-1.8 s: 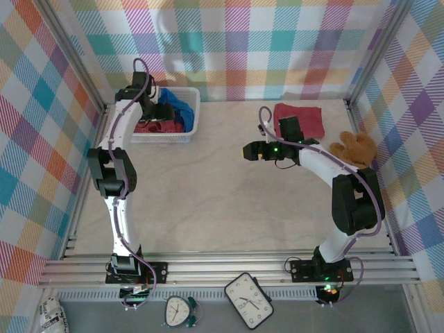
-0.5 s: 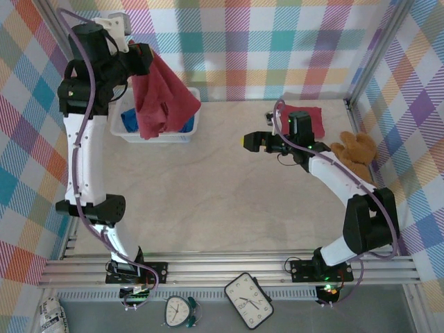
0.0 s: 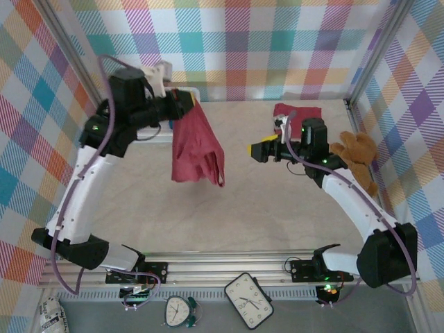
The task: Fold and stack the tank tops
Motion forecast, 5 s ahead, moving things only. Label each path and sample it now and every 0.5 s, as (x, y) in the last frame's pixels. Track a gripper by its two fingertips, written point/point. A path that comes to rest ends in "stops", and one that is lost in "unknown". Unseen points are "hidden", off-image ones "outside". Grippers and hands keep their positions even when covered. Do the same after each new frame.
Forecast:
red tank top: (196, 149) (201, 163) (205, 176) (205, 175) (205, 175) (204, 175) (203, 174) (197, 167) (166, 172) (151, 183) (215, 198)
robot's left gripper: (194, 98)/(195, 98) (192, 146)/(198, 144) (172, 154)/(185, 150) (175, 178)/(186, 174) (178, 176)/(188, 172) (183, 171)/(187, 170) (180, 161)/(180, 161) (158, 123)/(158, 123) (90, 109)/(91, 109) (143, 101)/(143, 101) (225, 136)/(225, 136)
robot's right gripper: (248, 147)/(261, 141) (236, 193)/(247, 185) (220, 208)/(229, 197) (221, 202)/(225, 196) (224, 196)/(224, 195) (226, 194)/(226, 194) (232, 182)/(233, 181) (228, 159)/(228, 158) (186, 181)/(186, 179) (216, 167)/(216, 165) (268, 186)/(268, 186)

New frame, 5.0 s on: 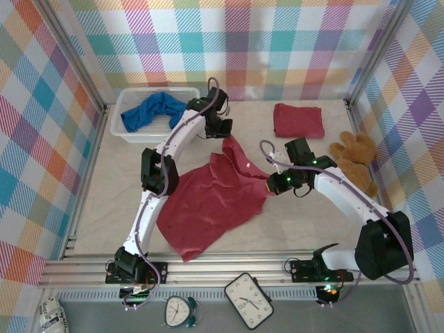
red tank top: (215, 198) (220, 197) (223, 196) (223, 196) (225, 194) (230, 189) (232, 186) (232, 186) (232, 185) (231, 179) (205, 176)
robot's left gripper: (225, 135)/(226, 135) (226, 130)/(236, 128) (184, 160)/(196, 159) (159, 185)/(168, 184) (164, 189)/(164, 189) (173, 204)/(173, 204) (168, 200)/(169, 200) (170, 193)/(170, 193) (169, 191)/(170, 191) (166, 183)/(166, 183) (137, 145)/(137, 145)
robot's right gripper: (268, 186)/(269, 186) (293, 180)/(295, 180) (287, 173)/(299, 173) (235, 194)/(246, 188) (232, 197)/(243, 192) (243, 177)/(254, 173) (241, 192)/(251, 184) (235, 235)/(245, 225) (242, 248)/(252, 239) (246, 232)/(247, 232) (239, 198)/(239, 197)

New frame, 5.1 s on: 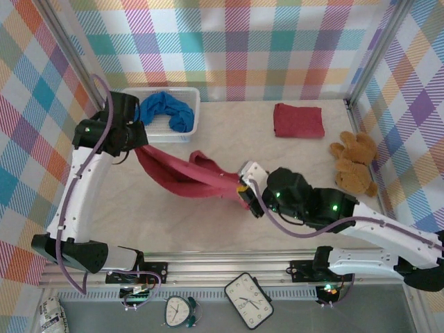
red tank top: (198, 177) (216, 148) (220, 157) (220, 169) (207, 187) (204, 190) (200, 194) (212, 197) (226, 201) (235, 203) (235, 203)
robot's left gripper: (132, 138)/(133, 138) (152, 88)/(152, 88) (160, 62)/(160, 62) (157, 169)/(157, 169) (134, 180)/(134, 180) (131, 180)/(142, 177) (160, 202)/(170, 198) (172, 201)/(183, 198) (184, 191)/(195, 190) (169, 171)/(179, 175) (169, 174)/(176, 178)
robot's right gripper: (239, 187)/(240, 186) (267, 113)/(267, 113) (278, 99)/(278, 99) (236, 227)/(236, 227) (205, 253)/(205, 252) (209, 220)/(213, 210) (234, 185)/(244, 182) (246, 199)/(258, 198) (266, 212)/(281, 216) (251, 178)/(267, 171) (246, 161)/(256, 153)

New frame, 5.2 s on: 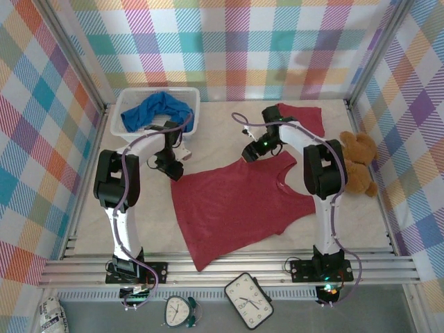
robot's left gripper: (170, 175)/(175, 179) (170, 177)/(174, 179) (173, 177)/(173, 177) (168, 169)/(168, 169) (168, 170)/(168, 170) (169, 172)/(169, 172) (169, 174)/(169, 174) (169, 170)/(169, 170) (169, 172)/(169, 172) (171, 187)/(171, 187) (175, 197)/(175, 197)
robot's right gripper: (244, 158)/(253, 151) (243, 158)/(249, 153) (245, 156)/(247, 154) (245, 155)/(245, 155) (241, 150)/(246, 146) (238, 156)/(243, 150) (240, 156)/(241, 154) (239, 148)/(240, 148) (243, 151)/(244, 151) (247, 161)/(248, 160) (252, 173)/(254, 171)

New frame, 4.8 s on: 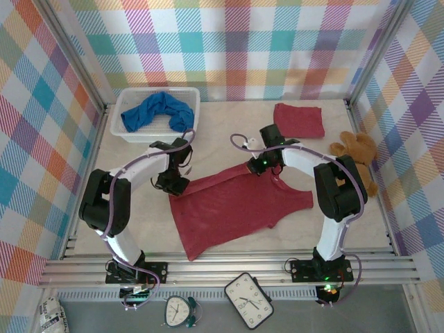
robot's left gripper: (175, 194)/(175, 194) (171, 197)/(172, 198) (175, 192)/(185, 194) (187, 191)/(197, 192) (184, 193)/(193, 195) (179, 196)/(189, 198) (177, 198)/(186, 199) (176, 199)/(186, 200) (174, 201)/(184, 202) (175, 198)/(185, 199) (178, 196)/(187, 196)
robot's right gripper: (250, 167)/(251, 166) (254, 181)/(257, 179) (264, 157)/(274, 154) (266, 147)/(276, 148) (267, 149)/(275, 151) (271, 149)/(271, 149) (276, 143)/(277, 143) (279, 149)/(280, 150) (281, 154)/(284, 156) (285, 152)/(289, 156) (288, 155)/(290, 157)

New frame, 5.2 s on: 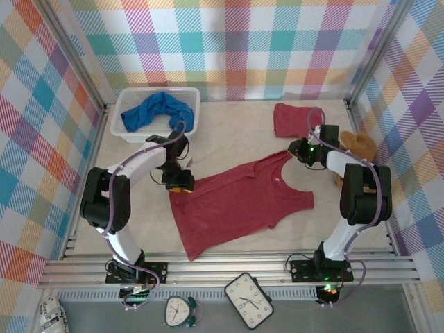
red tank top: (234, 203) (234, 203) (232, 200) (229, 196) (227, 191) (227, 191) (227, 191) (227, 191) (227, 191) (228, 187) (228, 185)
robot's left gripper: (180, 191)/(189, 191) (180, 193)/(187, 192) (175, 187)/(180, 187) (170, 169)/(179, 171) (161, 193)/(171, 192) (163, 234)/(174, 228) (169, 239)/(178, 232) (171, 233)/(173, 233) (171, 228)/(171, 228) (171, 213)/(171, 213) (167, 200)/(168, 200)
robot's right gripper: (287, 149)/(290, 151) (279, 149)/(282, 152) (278, 151)/(280, 153) (276, 149)/(281, 153) (262, 163)/(273, 162) (248, 198)/(257, 187) (247, 213)/(252, 201) (248, 221)/(251, 209) (252, 217)/(253, 214) (253, 207)/(253, 206) (249, 198)/(250, 198)

